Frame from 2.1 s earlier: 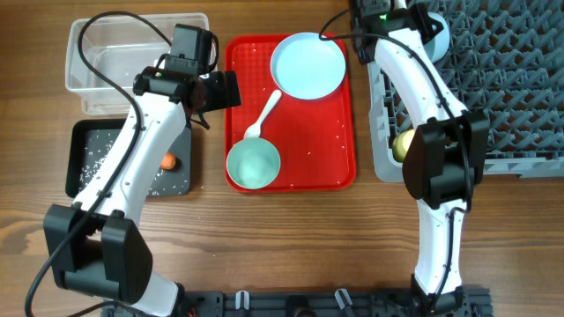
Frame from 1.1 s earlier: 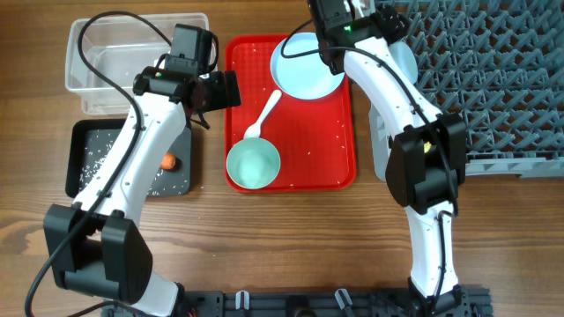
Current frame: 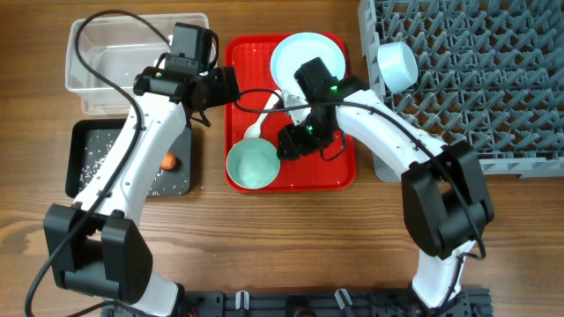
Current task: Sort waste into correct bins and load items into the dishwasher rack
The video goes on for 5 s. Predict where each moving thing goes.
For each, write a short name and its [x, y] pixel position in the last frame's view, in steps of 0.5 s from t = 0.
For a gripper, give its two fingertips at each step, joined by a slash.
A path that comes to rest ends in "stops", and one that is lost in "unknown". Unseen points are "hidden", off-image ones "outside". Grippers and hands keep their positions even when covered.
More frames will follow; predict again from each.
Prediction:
mint green bowl: [253, 163] [253, 163] [253, 163] [289, 137] hidden hidden hidden hidden [398, 21] [394, 20] [393, 20]
robot's left gripper: [186, 96]/[229, 85] [156, 108]/[190, 78] [148, 112]/[177, 78] stops
robot's right gripper: [281, 156]/[298, 150] [277, 155]/[297, 154] [277, 157]/[294, 159] [303, 149]/[304, 149] outside outside outside outside outside [349, 7]/outside [258, 76]/[294, 81]

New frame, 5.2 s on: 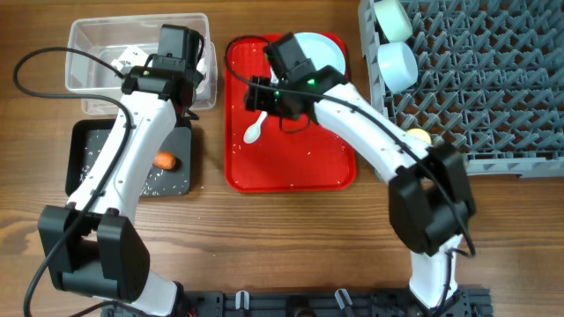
white plastic spoon: [262, 118] [260, 117] [253, 110] [322, 101] [441, 90] [455, 125] [453, 134] stops
light blue plate: [308, 65] [308, 65] [308, 65] [308, 65] [308, 65] [308, 65] [308, 65] [306, 65] [302, 90] [330, 53] [381, 26]
robot's right gripper: [249, 101]/[276, 107] [258, 120]/[267, 124] [253, 111]/[254, 112] [288, 80]/[289, 80] [453, 67]/[454, 68] [462, 96]/[477, 124] [363, 27]/[403, 33] [317, 93]/[344, 92] [337, 105]/[338, 105] [361, 38]/[361, 38] outside

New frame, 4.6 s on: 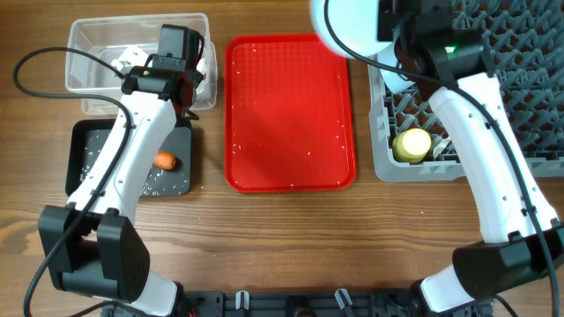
light blue plate: [352, 18] [392, 29] [432, 40] [448, 44] stops
robot's left gripper: [148, 112]/[177, 78] [148, 112]/[177, 78] [148, 112]/[177, 78] [148, 112]/[177, 78] [148, 112]/[177, 78] [148, 113]/[177, 78] [148, 113]/[177, 78] [148, 113]/[177, 78] [161, 74]/[205, 57] [139, 146]/[181, 137] [139, 162]/[182, 157]
robot's right gripper: outside outside [502, 13]/[504, 13] [433, 10]/[492, 4] [382, 57]/[438, 43] [382, 130]/[435, 114] [378, 171]/[427, 158] stops

